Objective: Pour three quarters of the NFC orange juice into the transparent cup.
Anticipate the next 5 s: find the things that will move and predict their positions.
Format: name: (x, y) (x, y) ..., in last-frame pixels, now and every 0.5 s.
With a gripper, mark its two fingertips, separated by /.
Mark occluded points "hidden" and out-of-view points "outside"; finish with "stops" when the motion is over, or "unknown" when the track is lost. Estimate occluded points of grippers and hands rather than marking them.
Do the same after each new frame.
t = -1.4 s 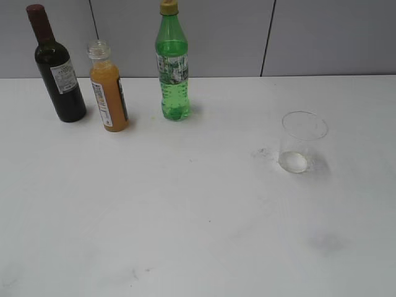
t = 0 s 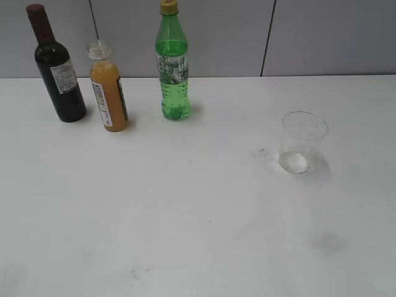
transparent cup: (301, 142) (301, 142) (301, 142) (301, 142) (301, 142) (298, 140) (295, 139) (296, 137) (290, 137) (263, 150) (216, 174)
robot's right gripper: outside (347, 78)/(390, 67) (311, 134)/(353, 127) (297, 152)/(335, 145) (290, 177)/(325, 172) (276, 165)/(310, 161) (271, 149)/(304, 148) (273, 144)/(302, 143) (271, 145)/(297, 143) (231, 171)/(252, 154) (201, 195)/(214, 167)

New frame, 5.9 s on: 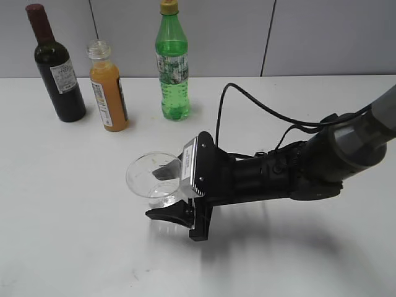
transparent cup: (157, 183) (168, 184) (189, 181) (198, 173) stops
robot's right gripper: (151, 212)/(155, 179) (160, 214)/(165, 182) (182, 214)/(189, 181) (214, 196)/(228, 162) (269, 169)/(287, 133) (344, 75)/(386, 52) outside outside outside outside outside

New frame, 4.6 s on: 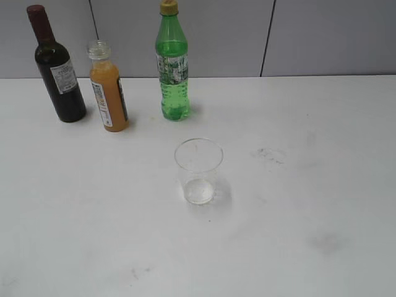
robot's left gripper: outside outside outside outside outside outside outside outside outside (12, 67)/(52, 73) (51, 92)/(84, 99)

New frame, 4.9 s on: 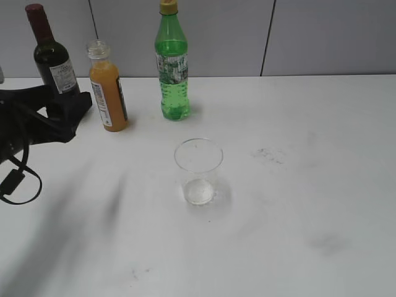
orange juice bottle: (108, 88) (108, 88) (108, 88) (108, 88) (108, 88) (106, 87) (89, 91) (104, 104) (114, 117) (117, 119) (121, 121)
robot's left gripper: (49, 85)/(83, 93) (74, 117)/(105, 125) (88, 101)/(118, 109) (97, 91)/(126, 98) (104, 90)/(131, 97) (109, 90)/(129, 95) (91, 95)/(112, 102) (97, 105)/(120, 120) (102, 111)/(119, 133) (108, 109)/(122, 133) (109, 104)/(119, 130)

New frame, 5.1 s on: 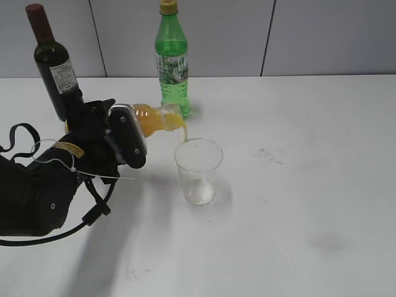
orange juice bottle: (122, 122) (123, 119) (124, 116) (121, 116) (120, 115) (119, 114) (121, 114) (121, 114) (123, 114) (122, 107) (123, 94)
robot's left gripper: (109, 104)/(119, 129) (116, 95)/(123, 121) (114, 91)/(120, 117) (111, 90)/(115, 116) (110, 89)/(114, 115) (110, 88)/(114, 114) (111, 88)/(115, 114) (112, 88)/(115, 114) (115, 87)/(118, 113) (110, 82)/(121, 108) (104, 87)/(130, 103)

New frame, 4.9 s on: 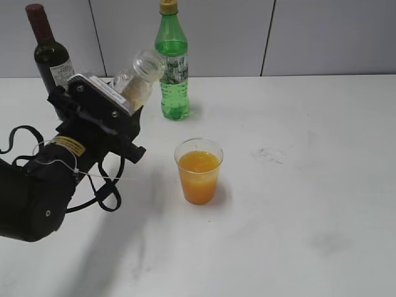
orange juice bottle: (124, 97) (118, 86) (112, 75) (111, 76) (112, 85) (113, 88) stops
robot's left gripper: (111, 87)/(135, 107) (82, 79)/(109, 86) (99, 64)/(123, 69) (112, 89)/(133, 91) (110, 87)/(138, 91) (103, 37)/(138, 44) outside outside outside outside outside

